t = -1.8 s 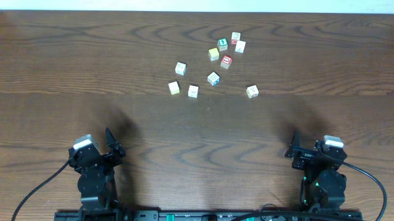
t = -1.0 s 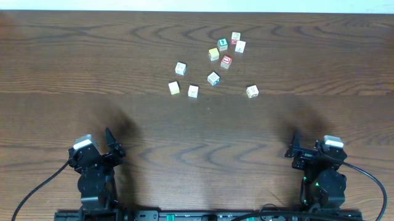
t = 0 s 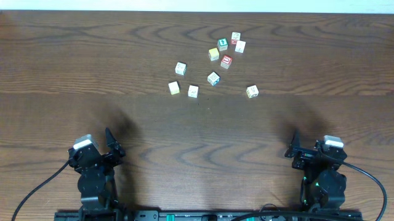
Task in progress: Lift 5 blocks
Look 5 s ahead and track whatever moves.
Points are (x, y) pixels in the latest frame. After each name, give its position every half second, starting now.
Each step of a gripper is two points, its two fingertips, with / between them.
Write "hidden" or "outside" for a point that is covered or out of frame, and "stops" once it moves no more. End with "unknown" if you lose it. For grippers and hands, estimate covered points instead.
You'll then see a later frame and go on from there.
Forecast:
robot's left gripper: (80, 140)/(106, 130) (80, 140)/(106, 130) (80, 140)/(106, 130) (99, 133)/(123, 127) (111, 123)/(135, 118) (136, 104)/(159, 103) (136, 97)/(159, 95) (141, 102)/(163, 99) (148, 101)/(170, 99) stops
robot's right gripper: (297, 131)/(330, 137) (293, 131)/(326, 136) (283, 131)/(315, 132) (264, 138)/(293, 129) (263, 113)/(291, 105) (240, 79)/(267, 77) (241, 89)/(267, 87) (243, 96)/(263, 92) (243, 94)/(258, 90) (240, 92)/(254, 87) (243, 94)/(252, 92)

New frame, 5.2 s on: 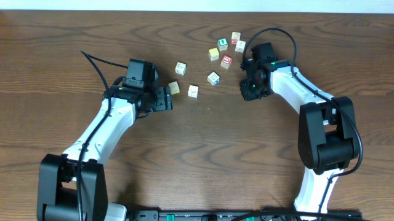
pale yellow block: (174, 88) (174, 88) (174, 88) hidden (174, 88) hidden hidden hidden hidden hidden (170, 104)
robot's left gripper: (146, 100)/(169, 98) (148, 96)/(168, 94) (155, 93)/(176, 93) (160, 86)/(181, 86) (162, 88)/(184, 88) (161, 91)/(182, 89) (160, 88)/(181, 85) (166, 89)/(175, 87) (166, 90)/(173, 89) (162, 92)/(170, 91) (163, 95)/(171, 95)
robot's right gripper: (244, 94)/(251, 93) (246, 102)/(252, 101) (236, 122)/(243, 120) (240, 136)/(247, 136) (239, 138)/(246, 139) (237, 140)/(247, 141) (231, 140)/(248, 142) (234, 149)/(252, 150) (234, 141)/(254, 141) (247, 126)/(266, 126) (257, 116)/(279, 115)

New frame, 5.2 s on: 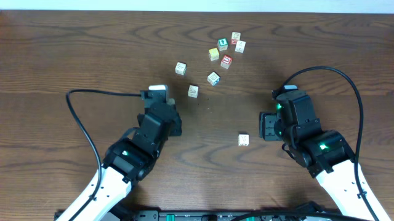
pale yellow block: (170, 104) (175, 112) (181, 119) hidden hidden hidden (222, 145) (223, 144) (225, 141) (225, 141) (227, 145)
robot's left gripper: (164, 107)/(172, 106) (177, 118)/(185, 118) (175, 121)/(183, 121) (182, 133)/(190, 134) (191, 139)/(198, 139) (206, 146)/(213, 146) (220, 148)/(226, 149) (219, 143)/(226, 145) (221, 141)/(228, 142) stops
robot's right gripper: (261, 118)/(283, 117) (263, 120)/(285, 120) (265, 122)/(286, 121) (267, 122)/(290, 121) stops

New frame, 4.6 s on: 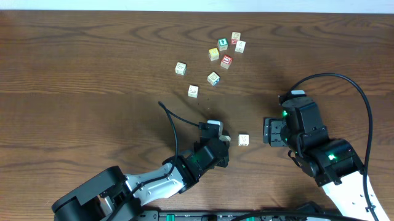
red letter block: (227, 61) (227, 61) (227, 61) (227, 61) hidden hidden (227, 61) hidden hidden (235, 75) hidden
robot's left gripper: (220, 141)/(229, 142) (221, 140)/(231, 142) (212, 132)/(225, 134) (160, 119)/(177, 118) (158, 129)/(175, 128) (158, 133)/(175, 132) (157, 135)/(175, 134) (157, 136)/(175, 135) (157, 136)/(175, 135) (161, 118)/(180, 118) (171, 103)/(189, 103)
robot's right gripper: (266, 122)/(292, 121) (266, 122)/(293, 121) (260, 118)/(292, 117) (234, 95)/(263, 93) (216, 64)/(243, 66) (215, 62)/(238, 67) (219, 57)/(237, 62) (222, 58)/(239, 63) (228, 60)/(233, 62) (242, 79)/(247, 79) (274, 90)/(280, 91)

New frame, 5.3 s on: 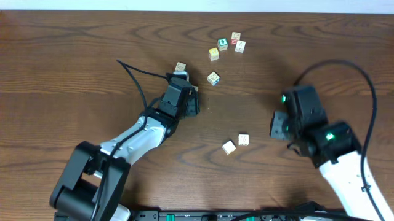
robot's left gripper: (178, 96)/(195, 96) (182, 97)/(199, 99) (186, 96)/(202, 99) (189, 91)/(200, 93) (190, 93)/(197, 94) (184, 101)/(191, 101) (190, 113)/(198, 114) (196, 124)/(204, 126) (207, 135)/(216, 137) (201, 143)/(209, 143) (210, 150)/(218, 150)
robot's right gripper: (279, 122)/(285, 123) (263, 139)/(269, 140) (258, 141)/(264, 142) (253, 143)/(258, 144) (251, 141)/(257, 143) (250, 139)/(259, 140) (247, 138)/(261, 139) (247, 138)/(261, 139) (247, 111)/(268, 111) (238, 75)/(257, 75) (211, 73)/(228, 69)

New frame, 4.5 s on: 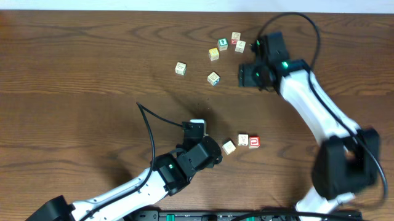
white block with blue side: (214, 79) hidden hidden (214, 79) hidden hidden hidden hidden (310, 117) (320, 151) (323, 141)
robot's left gripper: (201, 143)/(209, 143) (210, 150)/(218, 150) (210, 151)/(218, 150) (211, 151)/(219, 149) (212, 151)/(220, 150) (211, 151)/(221, 150) (212, 150)/(225, 149) (195, 137)/(216, 138) (147, 132)/(170, 132) (111, 128)/(137, 123) (92, 116)/(129, 104)
robot's right gripper: (238, 75)/(257, 75) (211, 73)/(228, 69) (211, 84)/(225, 76) (213, 83)/(221, 77) (212, 85)/(216, 81) (213, 83)/(218, 80) (228, 71)/(233, 69) (264, 70)/(271, 69) (296, 107)/(304, 106) (309, 157)/(318, 158) (313, 146)/(322, 147)

